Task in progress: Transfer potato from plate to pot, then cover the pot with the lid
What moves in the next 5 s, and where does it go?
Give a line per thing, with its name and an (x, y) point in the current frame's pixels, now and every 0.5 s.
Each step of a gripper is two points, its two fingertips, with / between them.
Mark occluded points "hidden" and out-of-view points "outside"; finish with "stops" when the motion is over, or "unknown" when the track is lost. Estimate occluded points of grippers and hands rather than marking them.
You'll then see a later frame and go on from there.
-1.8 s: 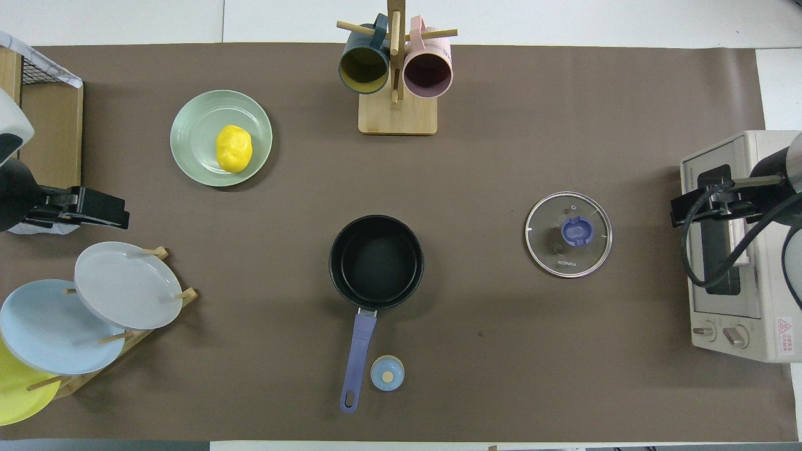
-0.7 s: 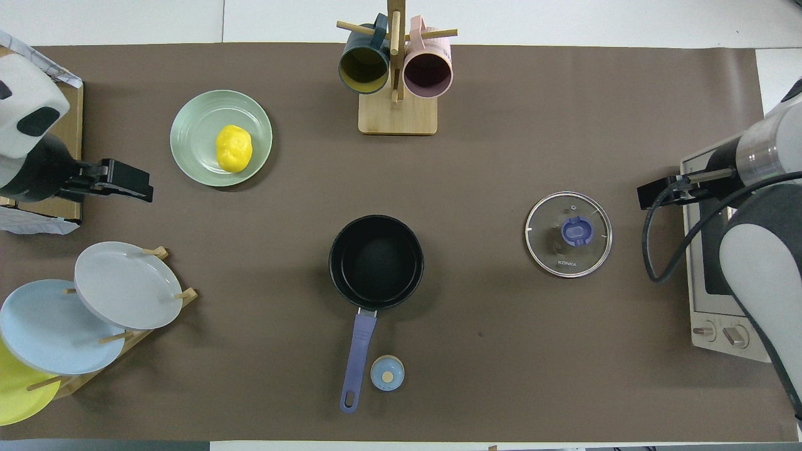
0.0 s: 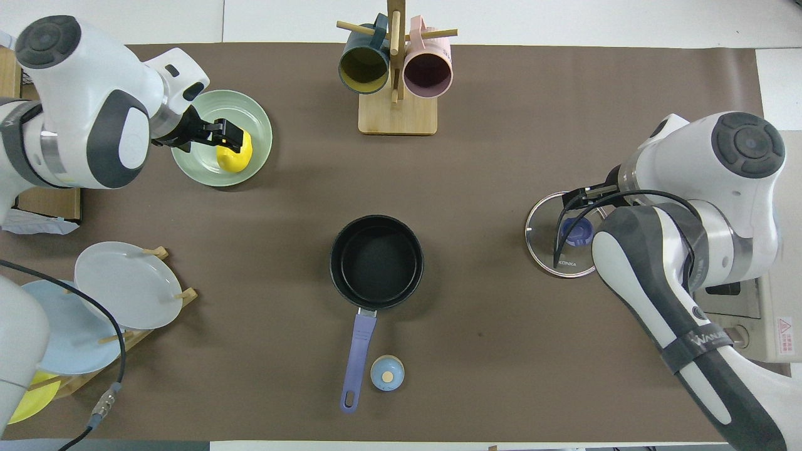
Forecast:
yellow potato: (233, 148) (233, 148) (233, 148) (232, 148) (227, 147) (244, 166) (323, 237) (375, 266) (377, 268) (380, 272) (383, 275)
glass lid with blue knob: (568, 234) (568, 234) (568, 234) (567, 234) (568, 229) (576, 213) (579, 208) (581, 206) stops
robot's left gripper: (236, 145)/(190, 145) (243, 144)/(198, 140) (248, 141)/(204, 137) (249, 144)/(205, 140) (243, 144)/(213, 141) (228, 142)/(192, 145) (352, 225)/(314, 230) (389, 253)/(356, 256) (390, 257)/(358, 259) (394, 264)/(363, 265) (398, 268)/(367, 268)
robot's right gripper: (617, 198)/(569, 206) (600, 219)/(556, 227) (589, 228)/(548, 237) (587, 229)/(552, 236) (586, 226)/(556, 232) (598, 204)/(565, 211) (602, 199)/(568, 206) (606, 197)/(571, 204) stops

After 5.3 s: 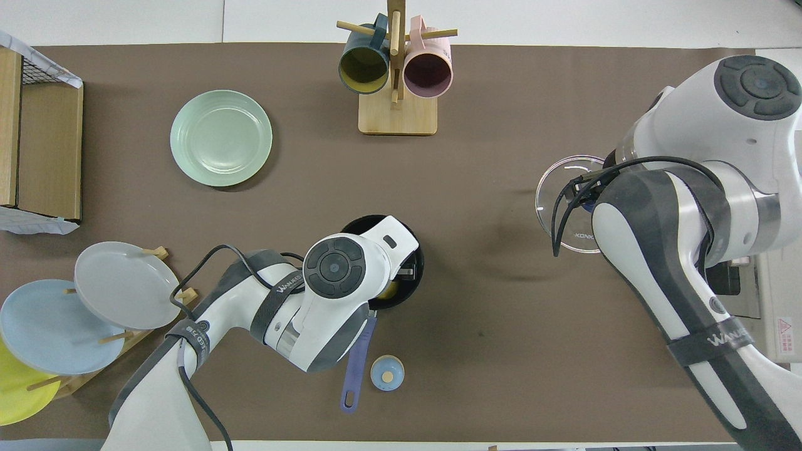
glass lid with blue knob: (584, 204) (573, 206) (500, 218) (418, 239) hidden hidden hidden hidden hidden hidden (379, 260)
robot's left gripper: (401, 269)/(364, 268) (397, 262)/(351, 261) (289, 206)/(230, 211) (131, 205)/(64, 206) (114, 207)/(41, 206) (137, 217)/(67, 214) (132, 215)/(62, 213) (127, 214)/(58, 213) (117, 213)/(48, 213) stops
robot's right gripper: (610, 194)/(574, 202) (602, 196)/(567, 203) (564, 206)/(526, 210) (434, 230)/(395, 230) (385, 259)/(349, 261) (386, 261)/(351, 262) stops

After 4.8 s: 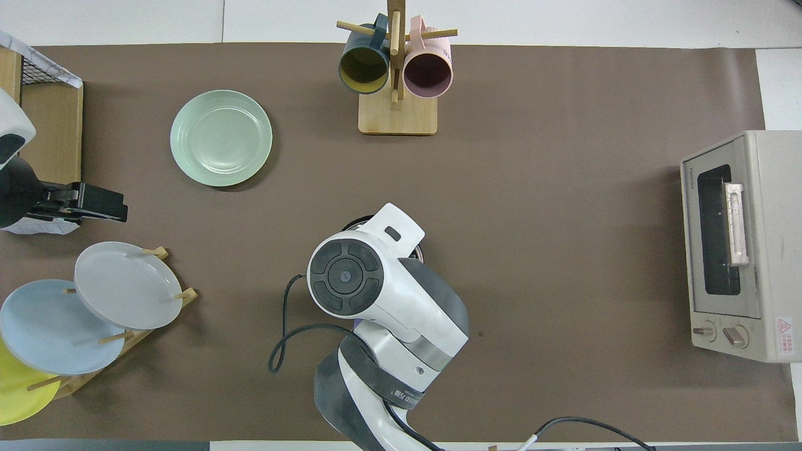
robot's right gripper: (390, 263)/(355, 265) (391, 261)/(357, 264) (393, 259)/(358, 263) (393, 258)/(359, 262) (392, 256)/(357, 258) (392, 256)/(357, 258) (391, 257)/(357, 258) (396, 256)/(356, 257) (425, 228)/(373, 227) (558, 185)/(496, 188) (703, 193)/(637, 202)

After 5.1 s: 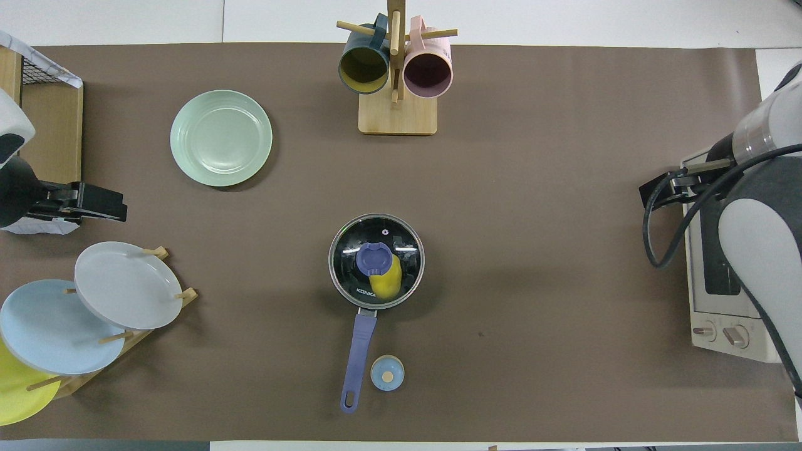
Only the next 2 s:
robot's right gripper: (713, 194)/(648, 204) (736, 199)/(669, 207) (751, 206)/(684, 213) stops

